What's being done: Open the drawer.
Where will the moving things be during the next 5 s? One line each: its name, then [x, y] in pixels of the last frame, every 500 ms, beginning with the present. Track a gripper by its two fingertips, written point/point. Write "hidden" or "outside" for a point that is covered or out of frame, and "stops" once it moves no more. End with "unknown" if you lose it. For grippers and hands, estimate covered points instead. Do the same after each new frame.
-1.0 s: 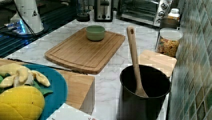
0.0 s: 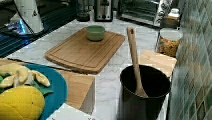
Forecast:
wooden drawer with black handle: [32, 94] [32, 94] [32, 94] [32, 94] [32, 94] [32, 94] [32, 94] [32, 94] [32, 94] [34, 92] [38, 86]
black robot gripper: outside outside [92, 33]/[100, 26] [76, 42]/[86, 35] [63, 53]/[75, 45] [56, 64]/[68, 54] [53, 69]/[65, 59] [50, 71]/[63, 61] [49, 71]/[62, 62] [51, 67]/[65, 58] [55, 62]/[70, 53]

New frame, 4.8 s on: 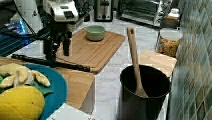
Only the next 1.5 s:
wooden drawer with black handle: [34, 91] [43, 79] [51, 68] [57, 61]
black robot gripper: [52, 65]/[66, 56] [60, 57]/[75, 49] [68, 50]/[82, 43] [75, 44]/[88, 38]

